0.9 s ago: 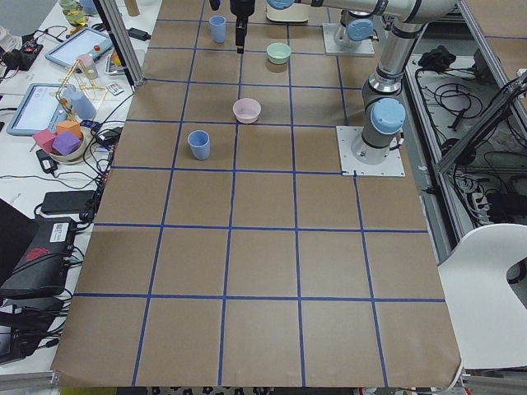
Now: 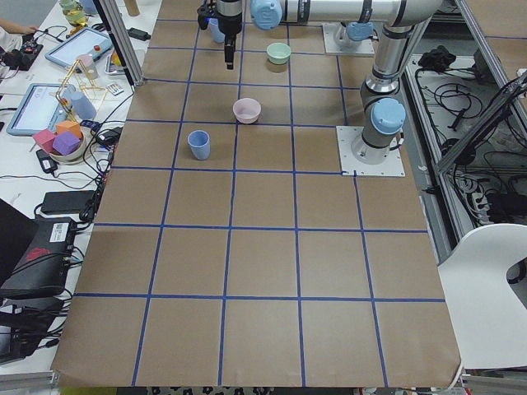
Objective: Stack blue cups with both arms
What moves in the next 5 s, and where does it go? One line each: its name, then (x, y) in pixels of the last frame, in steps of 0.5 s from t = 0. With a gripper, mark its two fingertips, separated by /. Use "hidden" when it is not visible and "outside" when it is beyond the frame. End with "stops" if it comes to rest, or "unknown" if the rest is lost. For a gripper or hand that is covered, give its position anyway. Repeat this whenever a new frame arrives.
blue cup: (199, 145) (199, 145) (199, 146) (199, 143) (204, 111) (208, 79) (214, 73) (221, 73) stops
left gripper: outside outside outside outside outside outside outside outside outside (220, 12)/(220, 10) (224, 23)/(224, 21)
right gripper: (230, 69)/(230, 67) (218, 94)/(218, 92) (206, 120)/(206, 117) (197, 139)/(197, 136) (203, 106)/(203, 103) (209, 73)/(209, 70) (216, 65)/(216, 63) (223, 65)/(223, 61) (234, 62)/(234, 59) (248, 58)/(248, 55) (250, 57)/(250, 55)

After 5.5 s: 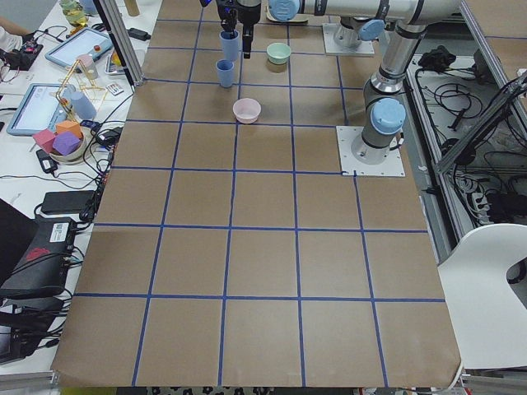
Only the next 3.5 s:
blue cup: (230, 45) (230, 51) (229, 57) (228, 59) (226, 62) stops

